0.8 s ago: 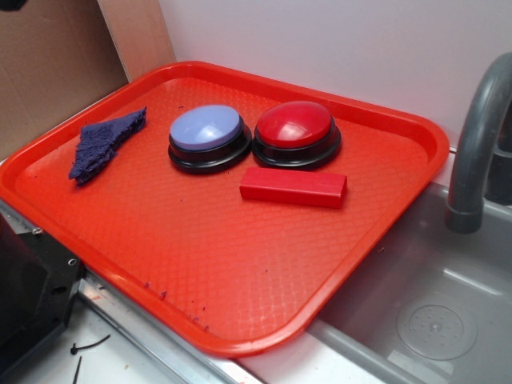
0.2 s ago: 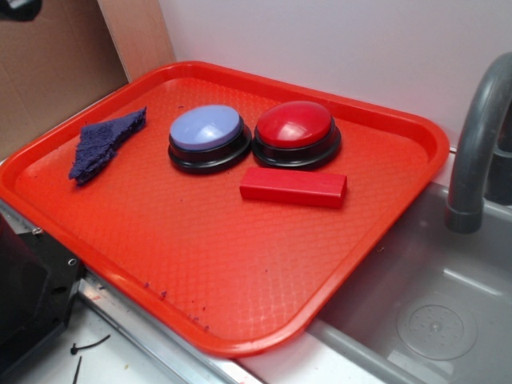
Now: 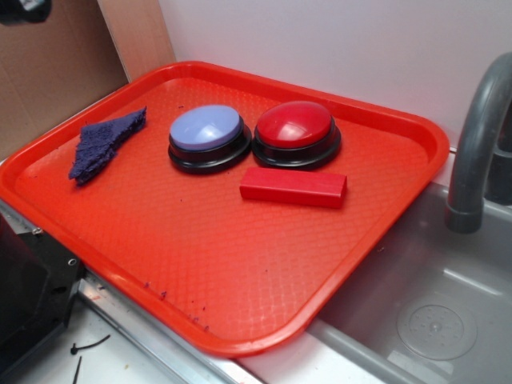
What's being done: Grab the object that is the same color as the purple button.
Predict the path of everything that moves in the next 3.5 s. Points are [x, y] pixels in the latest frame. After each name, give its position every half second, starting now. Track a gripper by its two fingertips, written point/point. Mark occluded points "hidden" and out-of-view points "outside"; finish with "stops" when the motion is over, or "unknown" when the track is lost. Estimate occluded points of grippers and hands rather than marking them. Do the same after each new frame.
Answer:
purple cloth: [103, 142] [103, 142] [103, 142] [102, 143] [100, 143] [102, 116] [108, 73] [113, 38]
robot's right gripper: outside/[37, 15] outside/[58, 35] [46, 100]/[104, 75] [82, 150]/[133, 128] [85, 160]/[130, 142] [95, 155]/[119, 144] [103, 127]/[126, 124] [116, 32]/[140, 28]

